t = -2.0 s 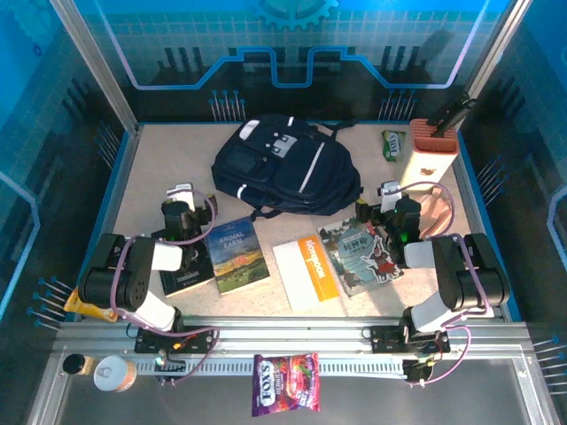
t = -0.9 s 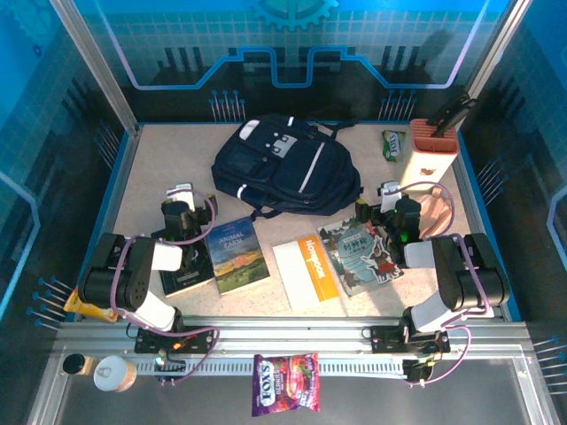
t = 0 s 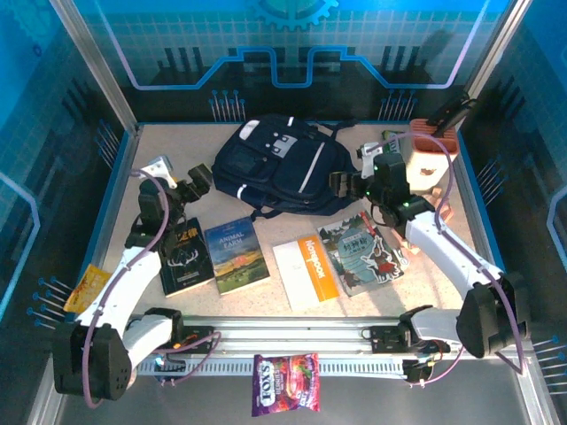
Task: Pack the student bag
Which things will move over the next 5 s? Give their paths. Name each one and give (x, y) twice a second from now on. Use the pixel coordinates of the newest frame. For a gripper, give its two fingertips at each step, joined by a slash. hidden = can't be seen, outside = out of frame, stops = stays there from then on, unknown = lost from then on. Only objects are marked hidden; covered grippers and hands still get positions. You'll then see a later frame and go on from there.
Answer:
navy blue backpack: (286, 166) (286, 166) (277, 166) (259, 167) (254, 167) (261, 168) (270, 168) (279, 169) (273, 172) (267, 174) (265, 175)
robot's left gripper: (176, 179)/(202, 167) (235, 206)/(253, 192) (242, 197)/(263, 184) (217, 196)/(238, 180) (218, 207)/(236, 188) (230, 205)/(245, 186) (248, 193)/(263, 175) (238, 172)/(254, 155) (205, 173)/(231, 162) (251, 180)/(280, 190) (288, 184)/(303, 200)
robot's right gripper: (337, 175)/(367, 171) (324, 174)/(351, 182) (317, 180)/(341, 187) (284, 193)/(310, 198) (309, 173)/(331, 181) (311, 178)/(313, 180) (329, 178)/(329, 178) (309, 192)/(309, 192) (288, 198)/(304, 207) (339, 185)/(363, 197) (346, 189)/(370, 200)

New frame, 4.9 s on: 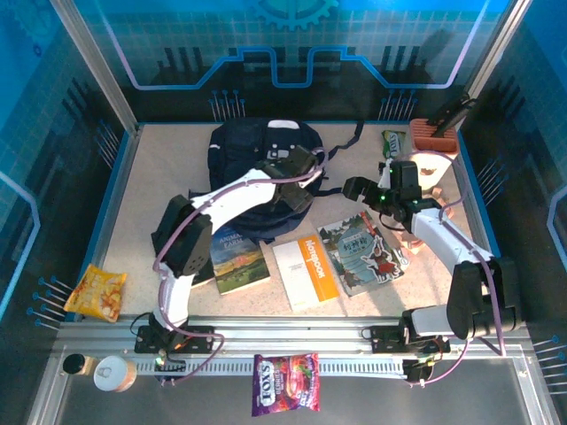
robot's left gripper: (284, 184)/(301, 200) (290, 188)/(298, 196) (291, 194)/(291, 194) (272, 181)/(272, 181) (262, 171)/(262, 171) (260, 170)/(260, 170) (259, 168)/(259, 169) (258, 167)/(259, 167) (268, 160)/(269, 160) (280, 158)/(281, 158) (288, 158)/(288, 158)
robot's right gripper: (347, 188)/(371, 199) (346, 191)/(369, 201) (347, 191)/(370, 202) (325, 182)/(343, 189) (311, 172)/(322, 172) (307, 177)/(314, 175) (299, 169)/(302, 168) (301, 173)/(301, 173) (304, 189)/(305, 189) (287, 209)/(287, 209) (281, 213)/(281, 213)

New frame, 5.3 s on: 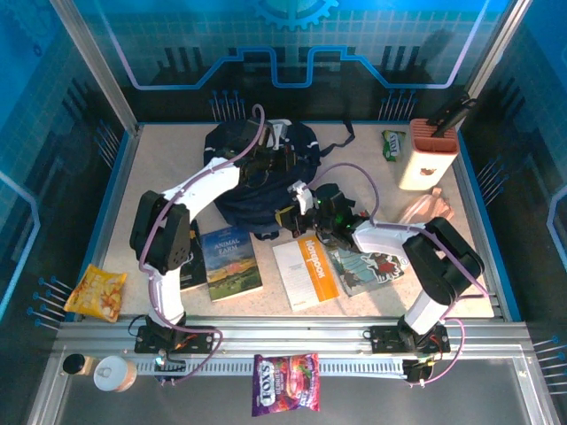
navy blue backpack: (261, 175) (261, 176) (262, 177) (263, 178) (263, 178) (262, 178) (262, 178) (265, 177) (273, 175) (279, 172) (281, 172)
robot's left gripper: (292, 160)/(292, 160) (290, 159)/(290, 159) (291, 159)/(292, 159) (284, 162)/(293, 162) (258, 199)/(276, 198) (266, 228)/(278, 228) (272, 226)/(279, 226) (273, 220)/(274, 220) (265, 222)/(266, 222) (282, 217)/(283, 217) (287, 219)/(288, 219)
robot's right gripper: (278, 216)/(278, 216) (304, 203)/(317, 204) (303, 188)/(311, 199) (300, 190)/(300, 190) (299, 191)/(300, 191) (298, 192)/(299, 192) (298, 192)/(298, 192) (307, 191)/(307, 191) (325, 184)/(325, 184) (327, 196)/(346, 214) (310, 205)/(326, 227)

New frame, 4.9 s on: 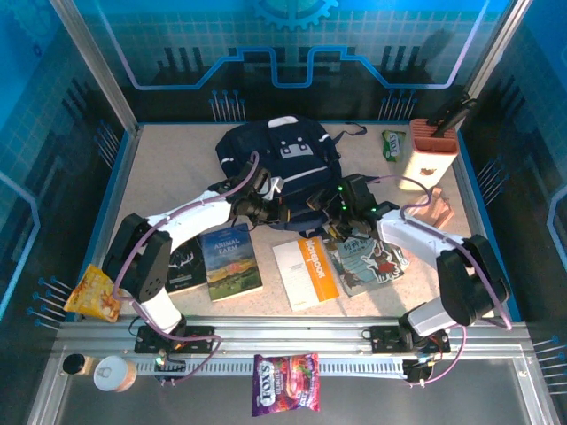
Animal Farm book: (230, 262) (230, 262) (230, 262) (230, 262) (230, 262) (230, 262) (230, 262) (230, 262) (230, 262) (235, 260) (248, 251)
robot's left gripper: (287, 219)/(287, 219) (287, 220)/(287, 220) (270, 214)/(271, 214) (246, 199)/(247, 199) (239, 183)/(240, 183) (225, 179)/(237, 176) (192, 204)/(215, 192) (180, 220)/(205, 203) (177, 219)/(202, 201) (178, 220)/(202, 202) (195, 235)/(215, 217)
robot's right gripper: (312, 205)/(329, 228) (308, 210)/(318, 223) (318, 205)/(323, 210) (321, 200)/(325, 205) (321, 195)/(325, 199) (305, 203)/(314, 212) (308, 194)/(337, 202) (257, 232)/(286, 220) (237, 252)/(259, 238) (244, 255)/(263, 243) (261, 245)/(280, 239)

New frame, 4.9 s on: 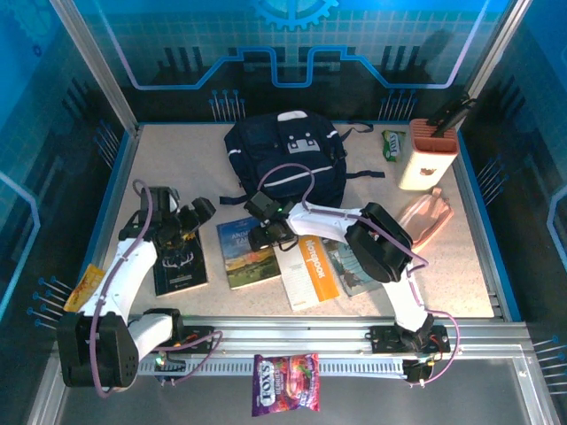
Animal Farm book: (248, 251) (249, 251) (249, 251) (249, 251) (252, 246) (252, 246) (240, 222) (243, 194) (258, 168) (267, 152) (277, 157)
robot's left gripper: (189, 228)/(211, 210) (217, 256)/(230, 245) (222, 262)/(232, 254) (227, 262)/(234, 257) (234, 253)/(238, 249) (239, 254)/(240, 252) (225, 236)/(227, 234) (241, 188)/(242, 186) (260, 165)/(260, 163) (261, 163)/(262, 161) (258, 171)/(264, 158)
robot's right gripper: (258, 245)/(278, 239) (265, 243)/(277, 241) (267, 245)/(274, 244) (267, 245)/(274, 244) (269, 243)/(275, 242) (267, 243)/(277, 242) (260, 227)/(285, 223) (289, 194)/(309, 204) (289, 173)/(295, 193) (283, 168)/(284, 179) (287, 171)/(287, 173)

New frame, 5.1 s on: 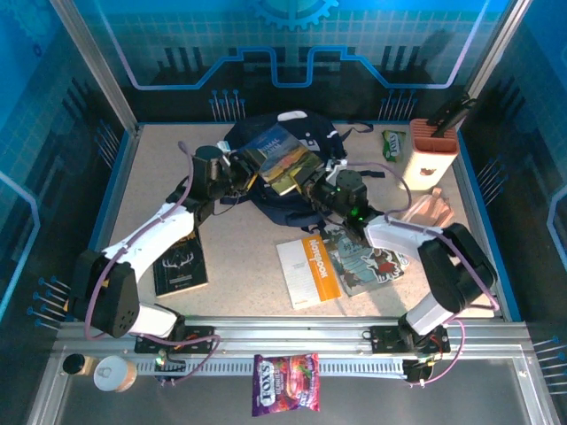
navy blue backpack: (286, 166) (286, 166) (286, 166) (286, 166) (286, 167) (287, 172) (288, 177) stops
Animal Farm book: (280, 158) (348, 158) (365, 187) (369, 193) (370, 194) (361, 193) (353, 192) (321, 188) (291, 167) (285, 164) (280, 161)
robot's left gripper: (255, 173)/(265, 158) (271, 173)/(295, 170) (294, 178)/(313, 193) (292, 179)/(305, 195) (296, 183)/(301, 188) (298, 169)/(299, 169) (297, 156)/(297, 156) (298, 155)/(299, 155) (298, 155)/(299, 155) (299, 155)/(299, 155) (295, 150)/(296, 150)
robot's right gripper: (292, 173)/(293, 175) (353, 175)/(355, 177) (369, 202)/(371, 204) (372, 205)/(373, 207) (375, 206)/(376, 208) (383, 206)/(384, 207) (360, 206)/(362, 208) (332, 200)/(333, 201) (308, 179)/(309, 181) (302, 178)/(303, 180) (293, 172)/(296, 184)

